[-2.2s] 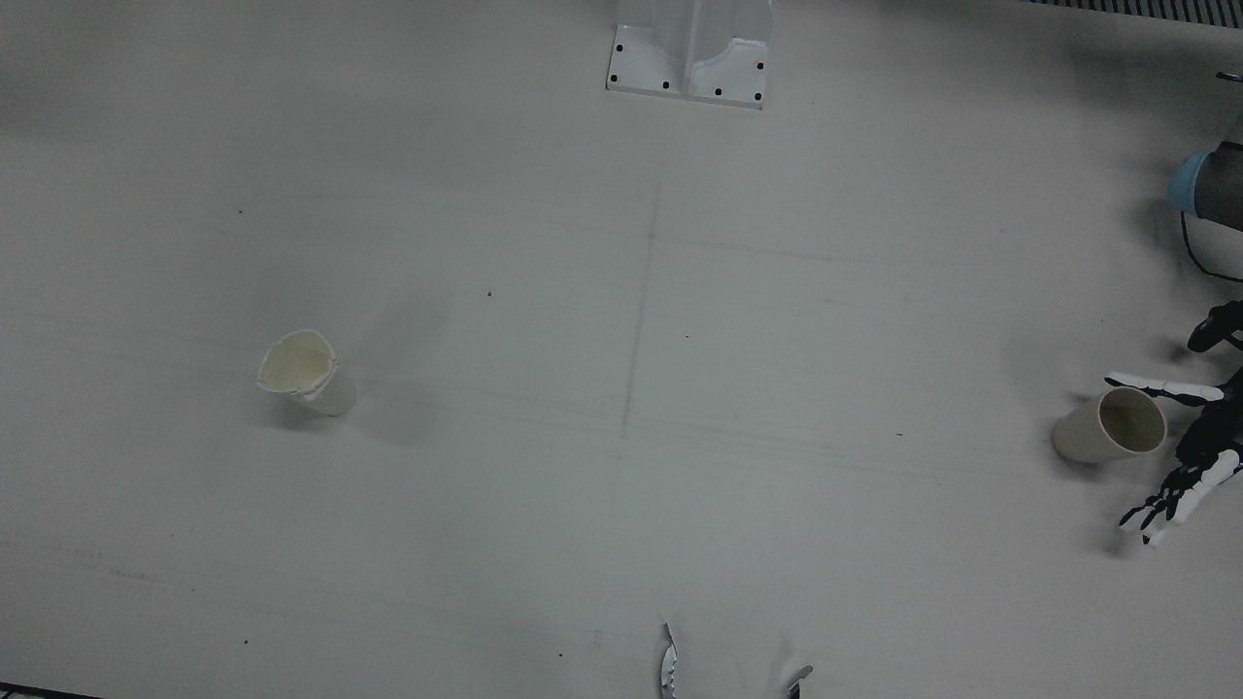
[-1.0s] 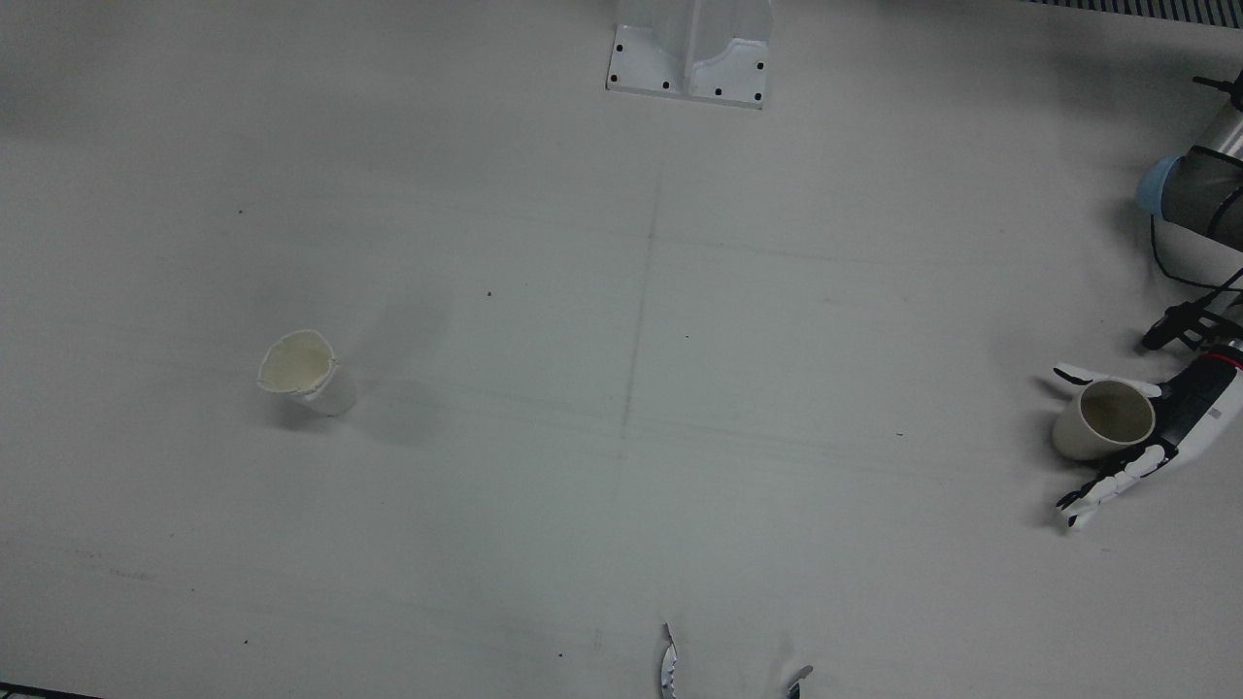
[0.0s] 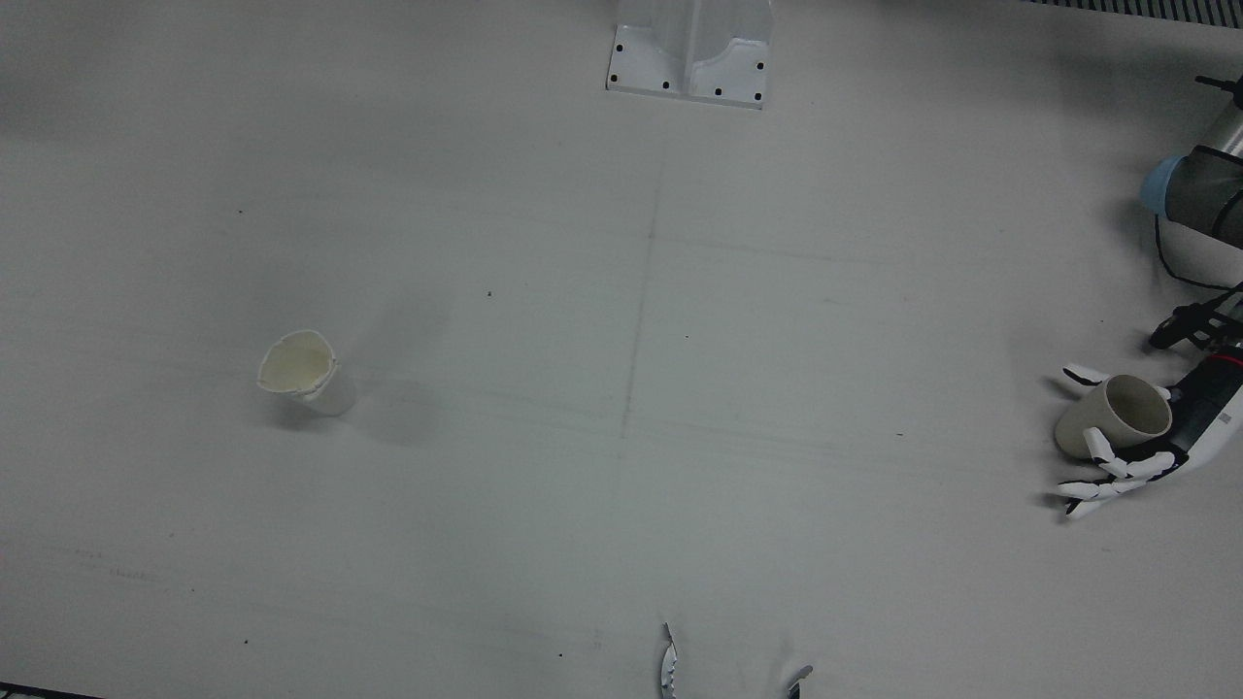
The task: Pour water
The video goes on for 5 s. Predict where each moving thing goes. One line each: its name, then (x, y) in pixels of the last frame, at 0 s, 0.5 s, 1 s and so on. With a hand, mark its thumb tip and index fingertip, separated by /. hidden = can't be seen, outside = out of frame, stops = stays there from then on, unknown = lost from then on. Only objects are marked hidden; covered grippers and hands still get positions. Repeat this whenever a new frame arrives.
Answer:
smooth beige cup: (1113, 417) (1163, 409) (1199, 402) (1201, 395) (1204, 391) (1210, 392) stops
left robot hand: outside outside outside outside outside (313, 309)/(204, 435) (305, 304)/(193, 435) (293, 296)/(177, 436) (281, 289)/(161, 437) (290, 301)/(166, 433) (306, 319)/(178, 429)
right robot hand: (1064, 367)/(1090, 431) (1109, 377)/(1141, 424) (1142, 374)/(1179, 418) (1147, 339)/(1184, 412) (1152, 317)/(1188, 408) (1158, 318)/(1193, 408) stops

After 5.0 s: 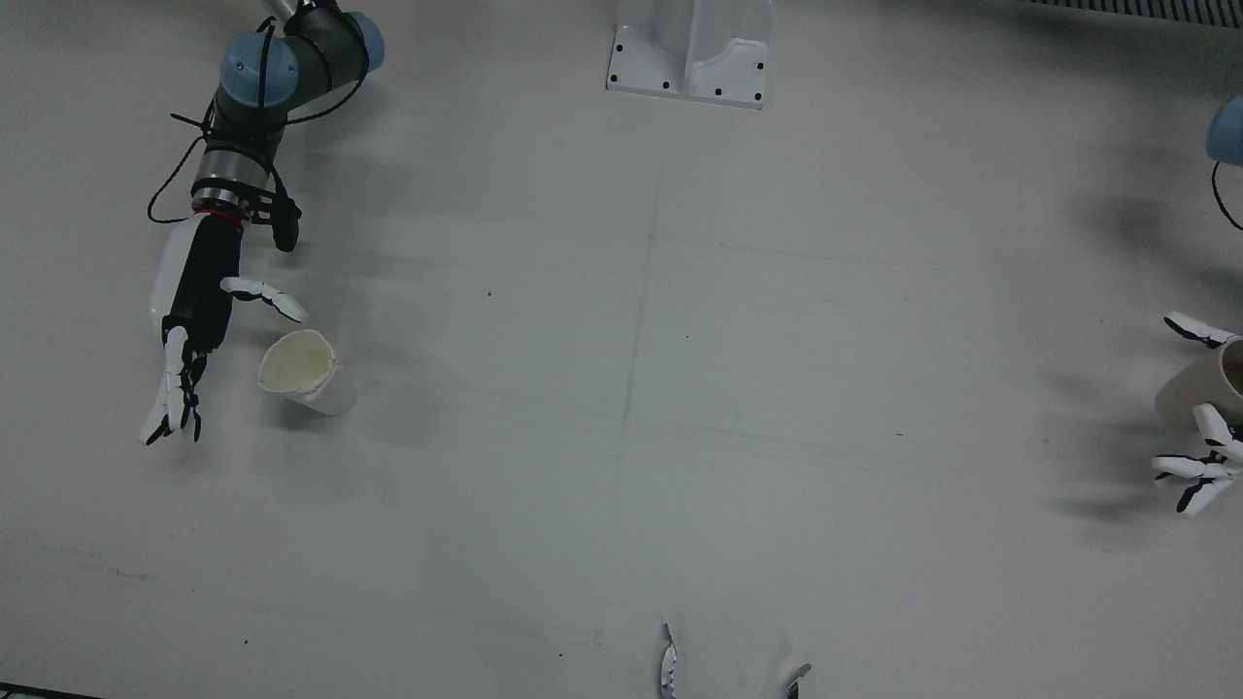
crumpled white paper cup: (307, 373) (307, 373) (307, 373) (307, 373) (307, 373) (309, 372) (311, 371) (311, 369) (305, 359) (299, 349) (285, 335)
smooth beige cup: (1218, 388) (1220, 390) (1220, 392) (1221, 393) (1221, 394) (1220, 396) (1219, 397) (1216, 397) (1208, 393) (1200, 389) (1145, 379)
left robot hand: (305, 318)/(177, 429) (319, 324)/(195, 431) (329, 328)/(210, 434) (340, 331)/(225, 436) (350, 334)/(240, 439) (356, 334)/(248, 438) (361, 334)/(256, 437) (364, 333)/(265, 434) (360, 331)/(278, 418) (356, 328)/(290, 403) (346, 321)/(288, 389)
right robot hand: (1165, 315)/(1200, 406) (1167, 319)/(1202, 408) (1168, 321)/(1202, 409) (1169, 323)/(1202, 410) (1169, 324)/(1202, 412) (1167, 326)/(1201, 413) (1165, 327)/(1199, 414) (1162, 327)/(1197, 414) (1155, 322)/(1188, 410) (1149, 318)/(1179, 405) (1100, 308)/(1119, 394)

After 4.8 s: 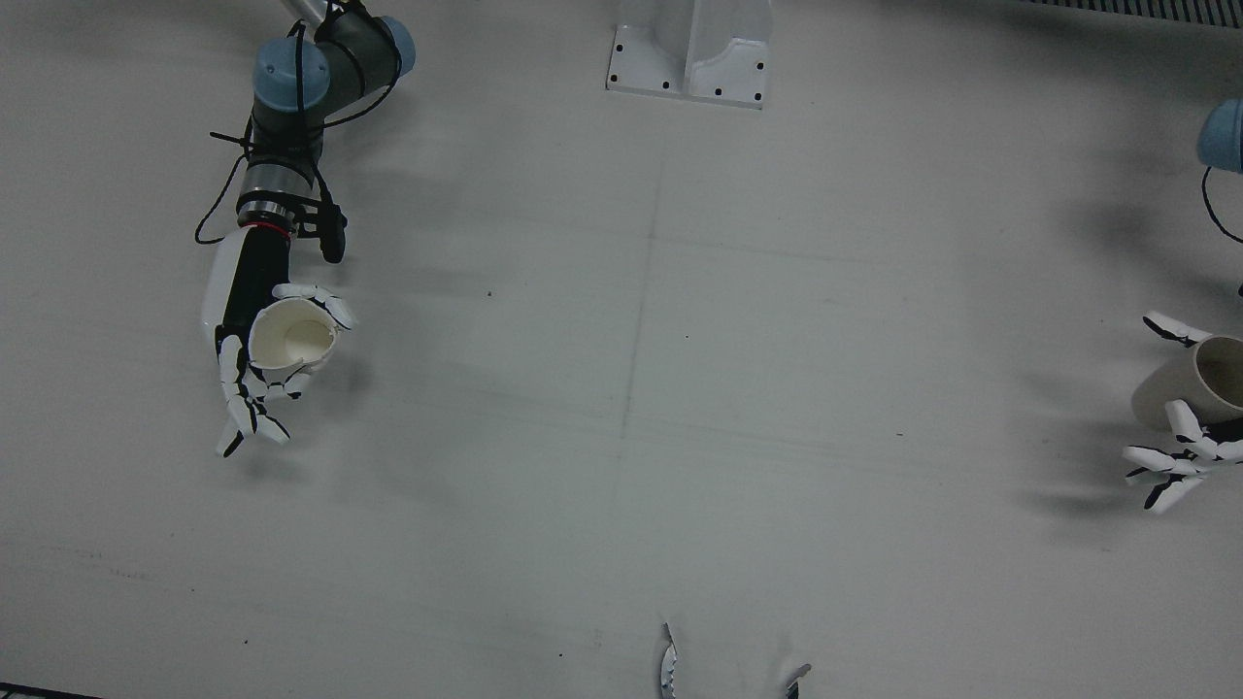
crumpled white paper cup: (295, 342) (260, 319) (234, 292) (347, 204) (432, 151) (465, 162) (445, 165) (398, 165) (304, 194) (210, 224) (120, 252)
smooth beige cup: (1194, 386) (1032, 363) (872, 338) (737, 280) (646, 239) (635, 230) (660, 255) (704, 298) (864, 366) (1028, 436) (1183, 501)
left robot hand: (354, 326)/(299, 392) (328, 309)/(264, 381) (309, 287)/(239, 366) (377, 177)/(378, 282) (439, 111)/(488, 234) (493, 121)/(547, 248) (471, 120)/(515, 255) (412, 113)/(437, 260) (337, 167)/(333, 292) (261, 223)/(227, 325) (190, 276)/(128, 355)
right robot hand: (1144, 315)/(1173, 402) (1001, 292)/(997, 375) (859, 267)/(823, 346) (744, 214)/(692, 284) (666, 178)/(603, 241) (656, 170)/(591, 231) (677, 191)/(615, 257) (714, 226)/(657, 302) (855, 291)/(825, 376) (1000, 357)/(996, 451) (1137, 419)/(1158, 525)

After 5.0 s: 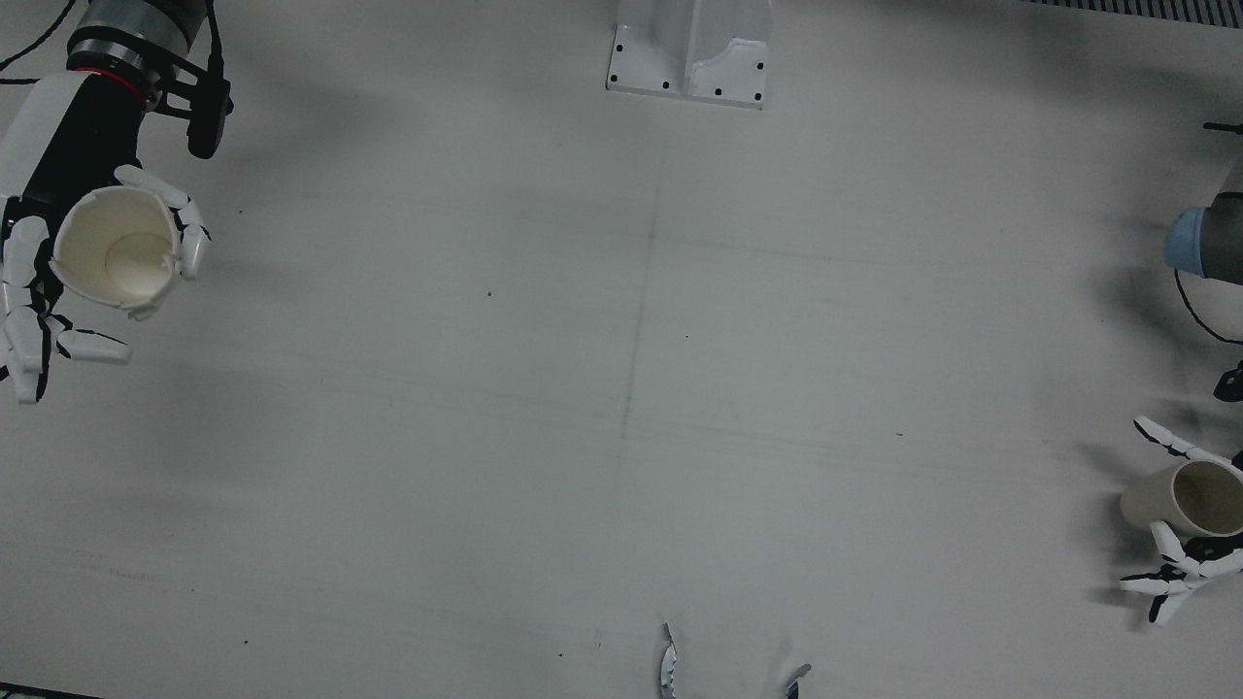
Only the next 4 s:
crumpled white paper cup: (120, 252) (121, 252) (122, 252) (131, 281) (142, 317) (152, 352) (150, 346) (180, 367) (196, 379)
left robot hand: (190, 276)/(128, 355) (193, 276)/(130, 355) (196, 276)/(132, 355) (201, 301)/(144, 374) (206, 333)/(159, 397) (211, 364)/(173, 419) (199, 349)/(158, 414) (226, 314)/(126, 426) (241, 295)/(109, 433)
right robot hand: (1136, 419)/(1158, 522) (1143, 415)/(1170, 563) (1150, 410)/(1182, 604) outside outside outside outside outside outside

